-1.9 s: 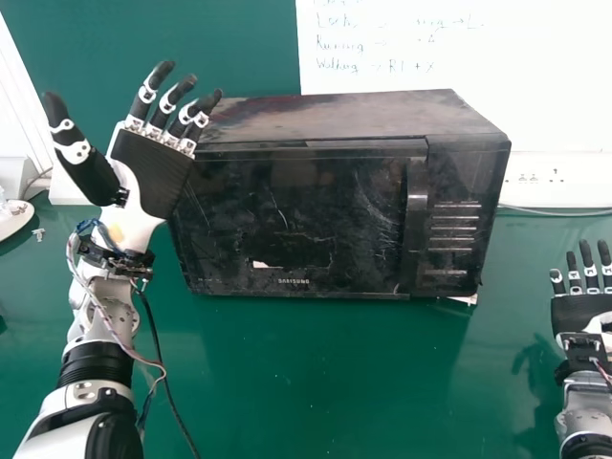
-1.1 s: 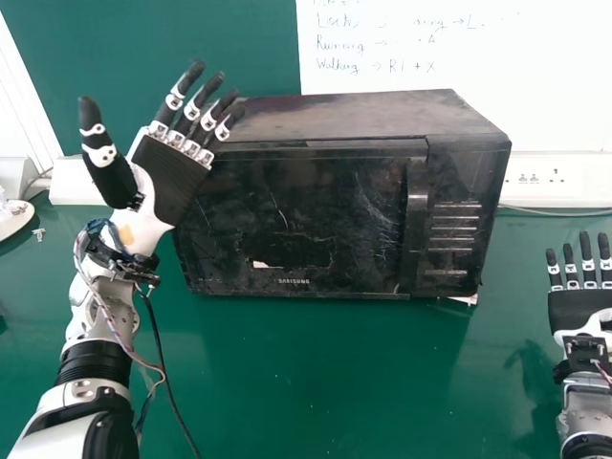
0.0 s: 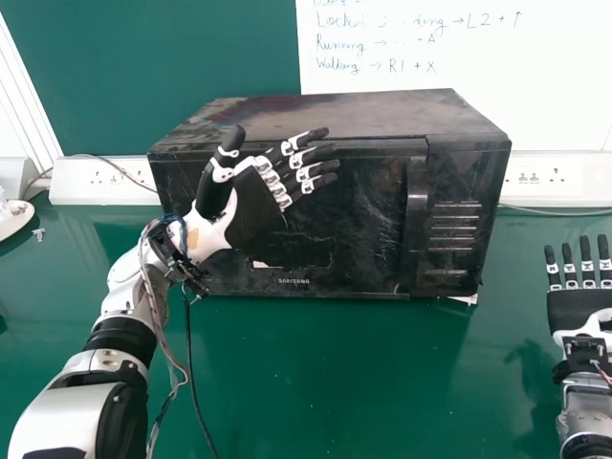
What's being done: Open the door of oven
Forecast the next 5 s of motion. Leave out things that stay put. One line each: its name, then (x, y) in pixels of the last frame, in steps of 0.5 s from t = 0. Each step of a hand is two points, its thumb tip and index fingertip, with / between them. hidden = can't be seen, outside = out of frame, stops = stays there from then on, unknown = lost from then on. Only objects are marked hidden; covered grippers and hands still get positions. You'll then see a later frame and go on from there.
left robot hand: (239, 128)/(326, 131) (276, 131)/(348, 142) (304, 137)/(364, 154) (319, 146)/(370, 168) (334, 155)/(375, 183) (350, 161)/(384, 192) (367, 161)/(398, 194) (384, 162)/(412, 196) (396, 162)/(423, 198) (410, 161)/(434, 202) (420, 161)/(442, 204)

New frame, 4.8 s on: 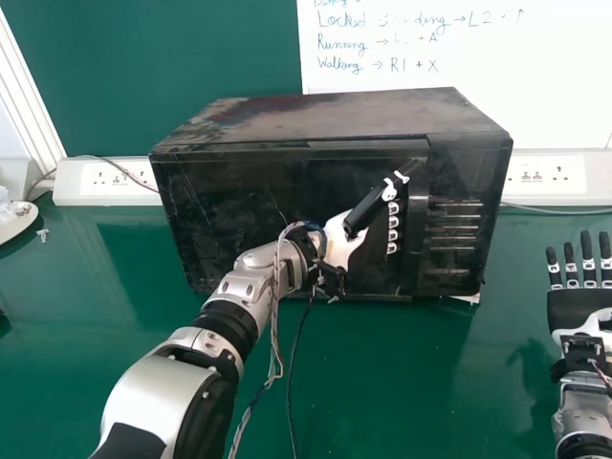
black microwave oven door: (294, 219) (295, 221) (296, 222) (297, 223) (298, 224) (298, 226) (297, 228) (294, 232) (291, 235) (284, 238) (275, 243)
left robot hand: (419, 161)/(441, 204) (423, 162)/(445, 205) (421, 161)/(446, 206) (418, 160)/(447, 208) (418, 160)/(451, 211) (415, 163)/(453, 215) (407, 170)/(451, 221) (395, 179)/(446, 233) (381, 187)/(439, 247) (371, 199)/(429, 260) (348, 212)/(409, 276)

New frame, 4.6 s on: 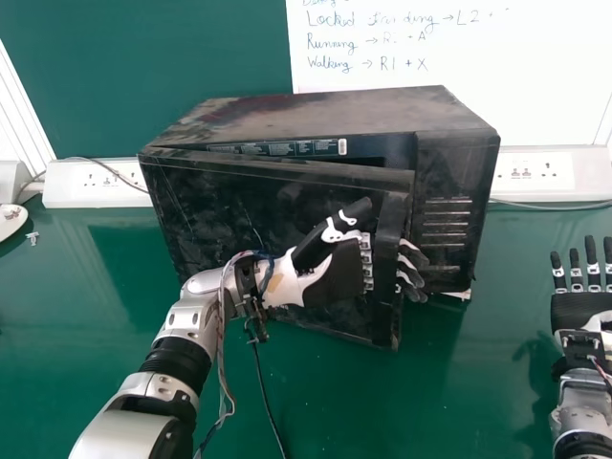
black microwave oven door: (283, 239) (274, 244) (261, 250) (252, 256) (244, 262) (240, 267) (235, 270) (229, 272) (222, 276) (217, 280) (213, 283)
left robot hand: (369, 202)/(427, 263) (342, 215)/(404, 279) (308, 217)/(376, 288) (268, 229)/(349, 302) (235, 240)/(320, 314) (209, 253)/(295, 331) (195, 272)/(283, 342) (173, 279)/(265, 346) (148, 275)/(241, 348) (114, 294)/(225, 353) (87, 314)/(212, 352)

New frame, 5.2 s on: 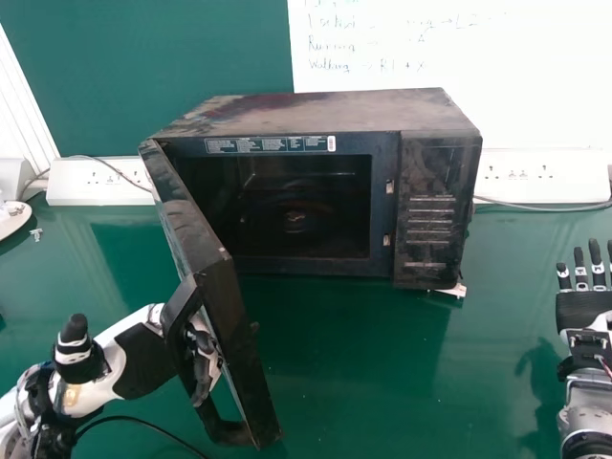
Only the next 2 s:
black microwave oven door: (211, 285) (181, 294) (99, 304) (84, 311) (84, 310)
left robot hand: (79, 319)/(207, 350) (5, 339)/(161, 356) outside outside outside

